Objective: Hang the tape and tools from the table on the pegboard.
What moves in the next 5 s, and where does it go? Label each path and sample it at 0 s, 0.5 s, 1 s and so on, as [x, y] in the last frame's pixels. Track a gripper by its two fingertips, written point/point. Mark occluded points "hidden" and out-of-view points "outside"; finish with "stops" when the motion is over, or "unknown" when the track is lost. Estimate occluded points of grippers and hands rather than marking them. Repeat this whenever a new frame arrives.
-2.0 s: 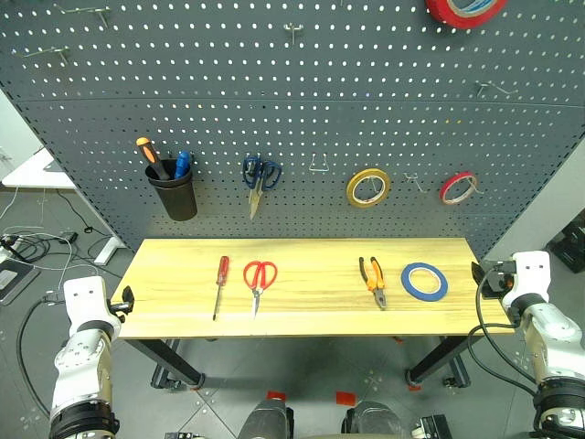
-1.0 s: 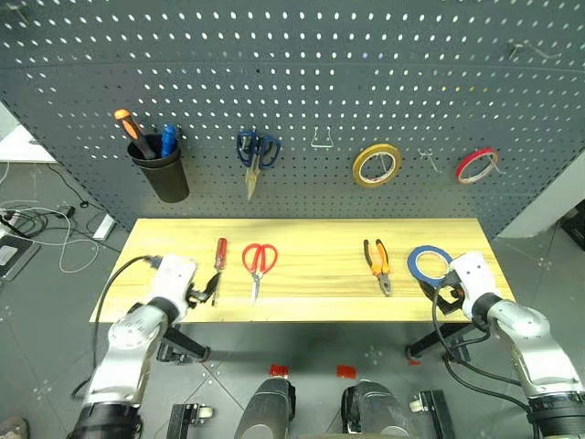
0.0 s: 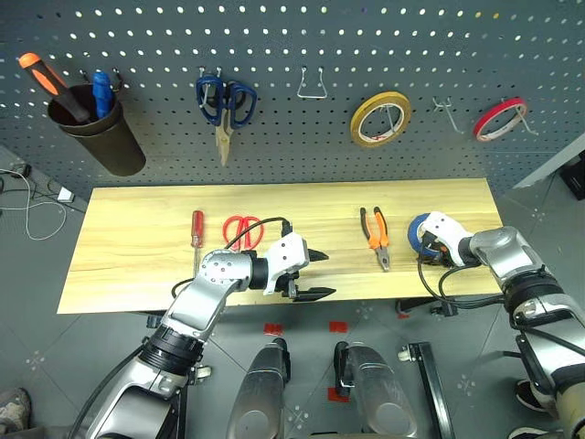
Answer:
blue tape roll: [431, 235] [439, 208] [450, 146] [442, 134] [440, 123] [446, 126] [442, 126] [421, 124] [442, 130] [444, 130] [453, 129]
orange and black pliers: [377, 237] [378, 236] [376, 234] [377, 235] [372, 232] [372, 232] [373, 230] [322, 186] [281, 20] [290, 16] [316, 46]
left gripper: [329, 257]/[336, 290] [339, 231]/[349, 266] [339, 179]/[358, 212] [338, 180]/[358, 213] [276, 240]/[284, 273] [275, 249]/[282, 283] [281, 245]/[289, 278] [229, 234]/[253, 257] [235, 177]/[265, 199] [250, 165]/[277, 190] [247, 181]/[274, 201]
right gripper: [424, 258]/[437, 241] [427, 231]/[434, 224] [420, 181]/[429, 170] [410, 168]/[432, 151] [367, 245]/[405, 238] [358, 238]/[388, 235] [367, 233]/[378, 232] [317, 198]/[329, 194] [277, 40]/[291, 36] [285, 47]/[299, 43] [308, 83]/[323, 81]

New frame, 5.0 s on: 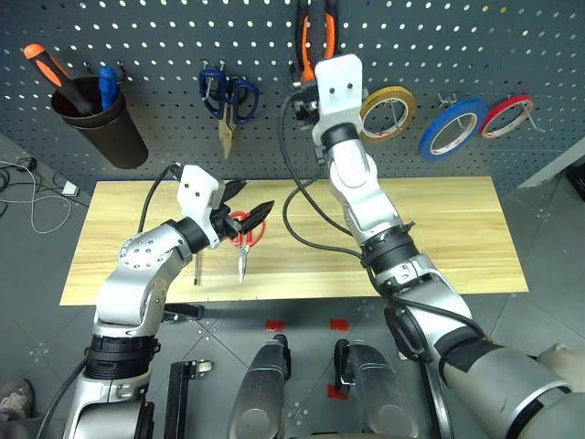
blue tape roll: [453, 129] [446, 129] [445, 130] [442, 130] [445, 131] [446, 132] [446, 132] [427, 128] [431, 125] [430, 124] [436, 138]
orange and black pliers: [316, 46] [316, 63] [315, 65] [314, 68] [312, 70] [316, 70] [316, 70] [298, 69] [303, 62] [296, 63] [316, 76]
red scissors: [244, 238] [244, 237] [244, 237] [243, 236] [234, 220] [220, 144] [225, 135] [207, 126] [208, 117] [205, 119] [226, 124]
red screwdriver: [198, 239] [199, 238] [199, 238] [200, 238] [198, 240] [200, 241] [200, 241] [189, 244] [189, 241] [188, 243] [144, 214]
left gripper: [247, 181]/[274, 201] [241, 209]/[266, 222] [235, 235]/[256, 239] [235, 250]/[244, 250] [225, 234]/[232, 237] [203, 161]/[218, 166] [210, 148]/[223, 152] [178, 233]/[233, 234] [162, 237]/[206, 238] [184, 235]/[196, 235] [139, 204]/[153, 205]
right gripper: [308, 83]/[323, 81] [296, 148]/[329, 135] [291, 219]/[319, 194] [295, 260]/[319, 227] [308, 252]/[332, 213] [310, 223]/[339, 182] [309, 209]/[341, 168] [297, 236]/[326, 204] [266, 247]/[295, 210] [272, 260]/[295, 219] [281, 248]/[304, 204]

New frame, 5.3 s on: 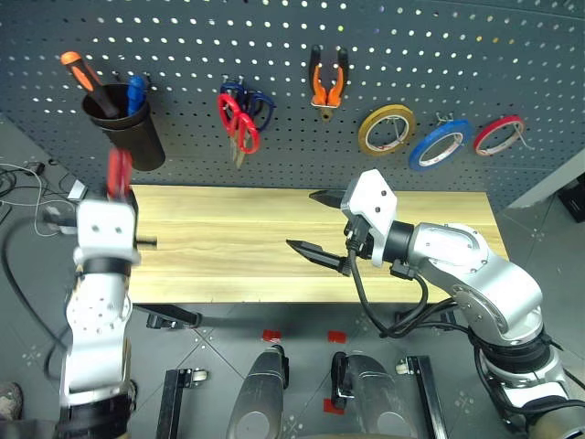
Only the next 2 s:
blue tape roll: [440, 145] [431, 147] [424, 147] [420, 154] [416, 162]
orange and black pliers: [327, 83] [316, 89] [310, 92] [313, 101] [314, 112]
red scissors: [239, 127] [232, 132] [226, 135] [232, 141] [237, 149]
red screwdriver: [118, 197] [72, 84] [86, 80] [126, 124] [141, 133]
left gripper: [112, 186]/[128, 187] [58, 71]/[84, 74] [23, 23]/[72, 27] [72, 115]/[138, 118] [149, 209]/[209, 209]
right gripper: [286, 241]/[309, 196] [256, 208]/[286, 165] [239, 190]/[274, 147] [283, 205]/[316, 172] [333, 218]/[367, 198]

